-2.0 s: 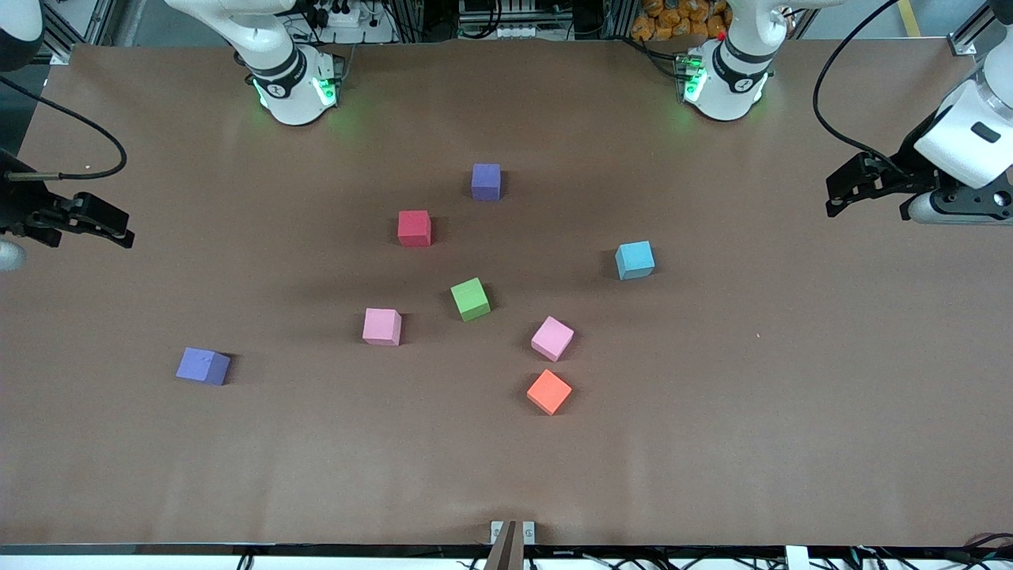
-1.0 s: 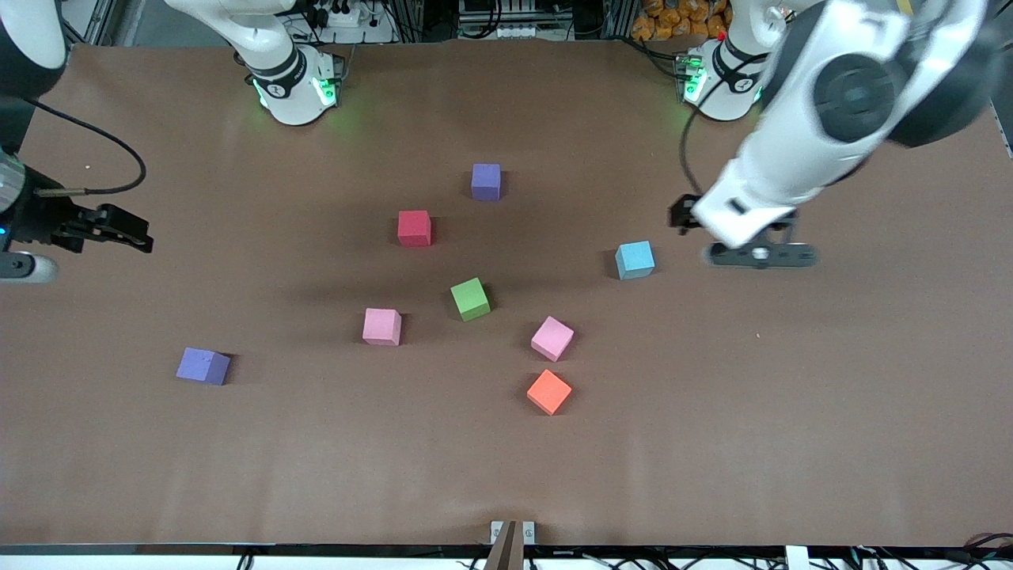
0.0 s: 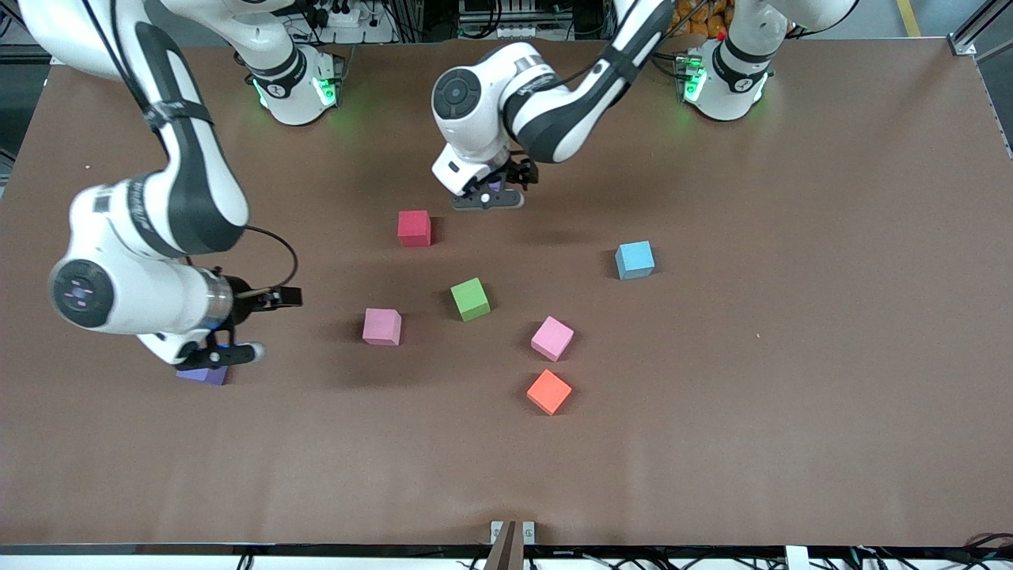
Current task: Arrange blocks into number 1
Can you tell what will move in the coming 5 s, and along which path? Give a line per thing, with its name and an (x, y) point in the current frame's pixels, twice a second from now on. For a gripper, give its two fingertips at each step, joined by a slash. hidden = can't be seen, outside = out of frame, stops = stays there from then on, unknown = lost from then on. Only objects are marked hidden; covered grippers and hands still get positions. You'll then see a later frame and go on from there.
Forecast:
purple cube: (486, 182) hidden hidden hidden hidden hidden hidden (475, 142) hidden (475, 142) (475, 142)
pink cube: (381, 326) (381, 326) (381, 326) (381, 326) (381, 326) (381, 326) (379, 327) (375, 328) (367, 317) (407, 269) (434, 218)
robot's left gripper: (479, 187)/(522, 185) (460, 181)/(499, 182) (464, 178)/(502, 179) (470, 183)/(503, 183) (475, 184)/(498, 185) (462, 154)/(484, 154) (462, 145)/(484, 145) (453, 141)/(490, 137) (468, 181)/(509, 173) (514, 268)/(557, 253) (527, 307)/(566, 289)
robot's right gripper: (252, 307)/(299, 300) (293, 314)/(337, 312) (313, 317)/(356, 314) (345, 320)/(387, 321) (354, 325)/(395, 326) (361, 327)/(402, 327) (366, 330)/(396, 330) (363, 332)/(387, 333) (350, 320)/(377, 324) (394, 268)/(421, 269) (430, 200)/(456, 201)

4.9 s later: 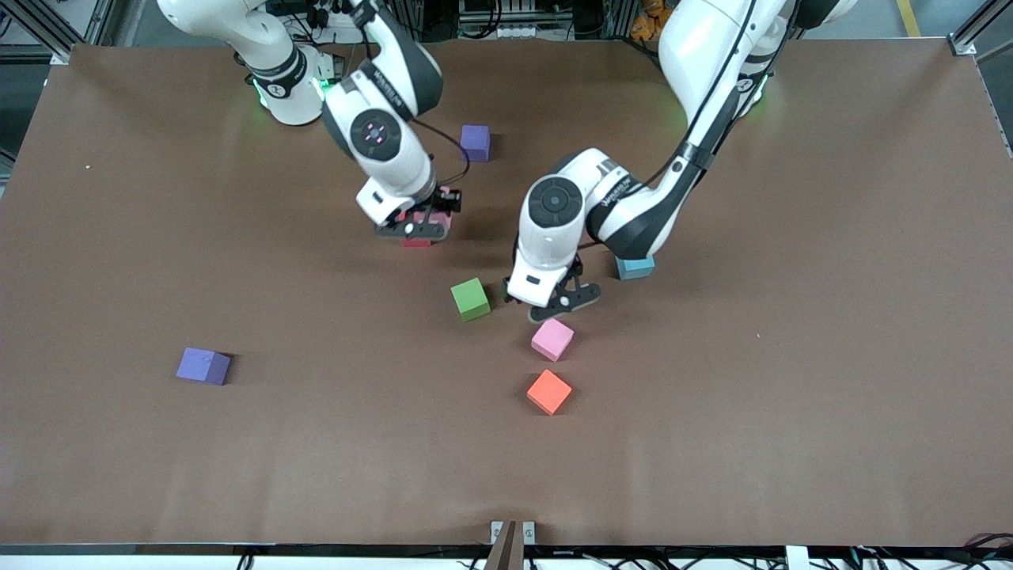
pink cube: (434, 218) hidden (476, 163) hidden hidden (478, 165) (478, 165) hidden hidden hidden (478, 163)
pink cube: (552, 337) (552, 337) (552, 337) (552, 337) (552, 337) (552, 337) hidden hidden hidden (472, 196) (470, 192)
robot's left gripper: (519, 300)/(559, 283) (541, 326)/(575, 299) (536, 344)/(565, 315) (535, 347)/(562, 318) (545, 356)/(571, 326) (546, 351)/(565, 331) (526, 324)/(546, 305) (475, 244)/(499, 229) (456, 205)/(482, 200) stops
robot's right gripper: (422, 211)/(448, 212) (466, 167)/(490, 169) (465, 161)/(489, 162) (464, 164)/(487, 165) (462, 164)/(497, 165) (438, 177)/(478, 180) (399, 211)/(440, 211) (369, 236)/(410, 234) (322, 255)/(364, 252) stops

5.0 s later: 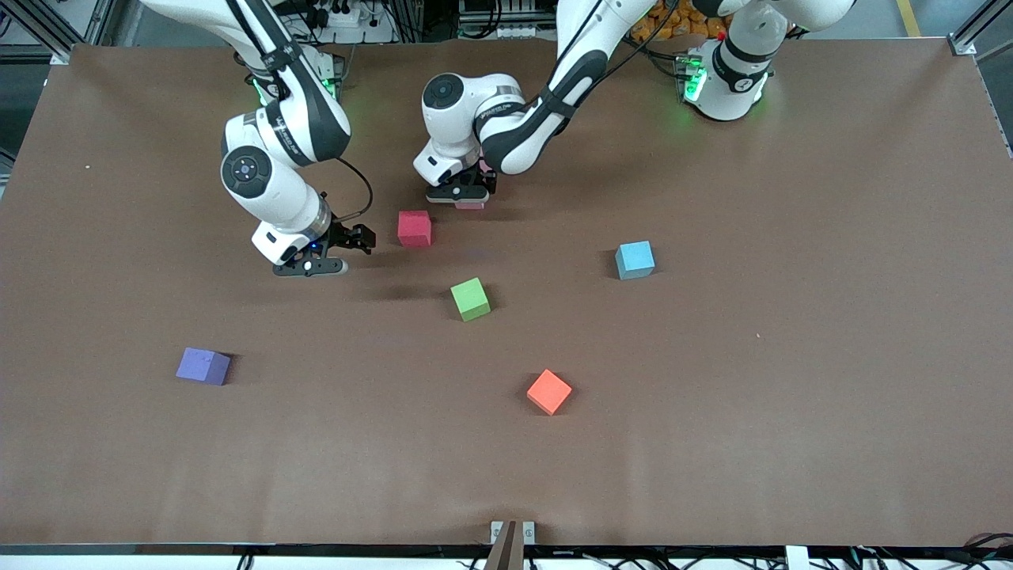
red cube: (415, 228) (415, 228) (415, 228) (415, 228) (415, 228) (415, 228) (415, 228) (420, 228) (443, 221) (458, 215) (470, 208)
robot's left gripper: (455, 197)/(480, 197) (459, 187)/(484, 188) (454, 186)/(491, 187) (445, 189)/(486, 189) (498, 264)/(540, 255) (568, 296)/(609, 284) (609, 280)/(650, 272) (619, 275)/(660, 267) (619, 268)/(660, 260) (614, 264)/(653, 258) (615, 265)/(641, 261)
robot's right gripper: (325, 253)/(367, 250) (332, 251)/(373, 247) (336, 249)/(378, 245) (351, 243)/(392, 238) (372, 237)/(412, 229) (390, 232)/(429, 225) (396, 230)/(432, 223) (406, 229)/(429, 226) (432, 219)/(455, 219) (453, 203)/(476, 202) (465, 202)/(489, 201)

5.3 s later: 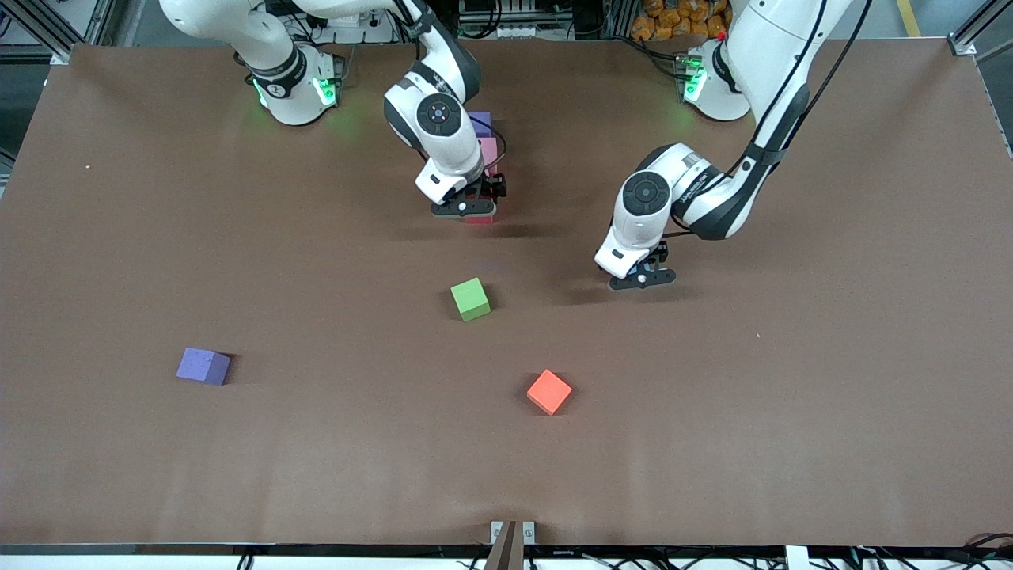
light blue cube: (635, 266) hidden hidden hidden hidden hidden hidden hidden hidden hidden (473, 226)
robot's left gripper: (614, 269)/(641, 265) (575, 270)/(601, 268) (522, 244)/(549, 243) (483, 241)/(508, 238) (471, 235)/(496, 233) (469, 231)/(494, 229) (467, 227)/(492, 225) (467, 226)/(491, 224) (469, 238)/(494, 235) (464, 234)/(488, 231) (460, 229)/(484, 227)
robot's right gripper: (461, 202)/(493, 200) (444, 205)/(484, 205) (370, 228)/(413, 227) (291, 242)/(342, 245) (243, 258)/(298, 263) (198, 272)/(254, 275) (157, 273)/(214, 280) stops

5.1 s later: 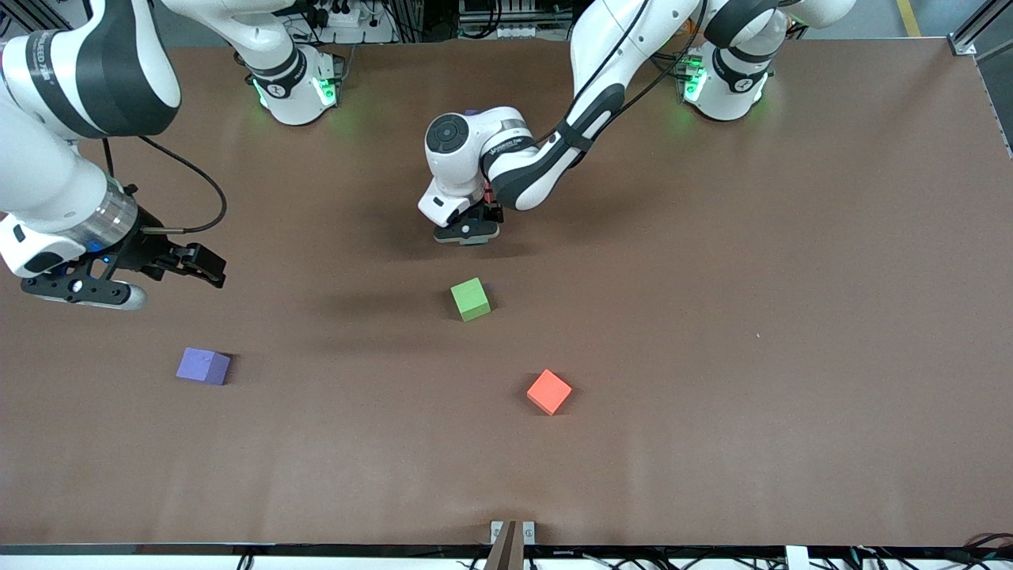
robot's left gripper: (460, 229)/(484, 227) (449, 224)/(487, 220) (457, 234)/(498, 228) (542, 308)/(586, 291) (704, 373)/(751, 350) (786, 346)/(839, 329) (811, 287)/(870, 275) (847, 219)/(915, 217) (855, 193)/(922, 192) stops
robot's right gripper: (163, 275)/(219, 282) (161, 274)/(217, 280) (135, 260)/(195, 263) (187, 254)/(243, 253) (311, 242)/(365, 237) (142, 244)/(198, 245) (36, 215)/(96, 224) (28, 213)/(91, 223) stops

